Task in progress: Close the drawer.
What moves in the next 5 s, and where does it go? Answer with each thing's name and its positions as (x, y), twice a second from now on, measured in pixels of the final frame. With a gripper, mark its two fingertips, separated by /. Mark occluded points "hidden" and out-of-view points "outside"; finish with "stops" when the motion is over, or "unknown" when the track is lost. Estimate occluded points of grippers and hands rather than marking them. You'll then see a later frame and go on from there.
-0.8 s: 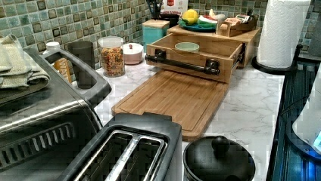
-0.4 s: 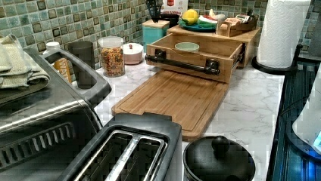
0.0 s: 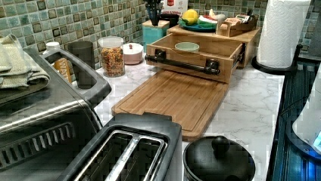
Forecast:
wooden drawer with black handle: (194, 57) (194, 57) (194, 57) (194, 57) (194, 57) (194, 57) (194, 57) (195, 56) (196, 55) (199, 53) (203, 50)
black robot gripper: (154, 26)/(156, 26) (150, 47)/(153, 47) (152, 69)/(155, 68) (162, 85)/(165, 85) (167, 80)/(170, 79) (173, 89)/(176, 88) (175, 87)/(179, 86) (179, 82)/(182, 82) (181, 78)/(184, 78) (182, 73)/(186, 72) (187, 66)/(190, 65)

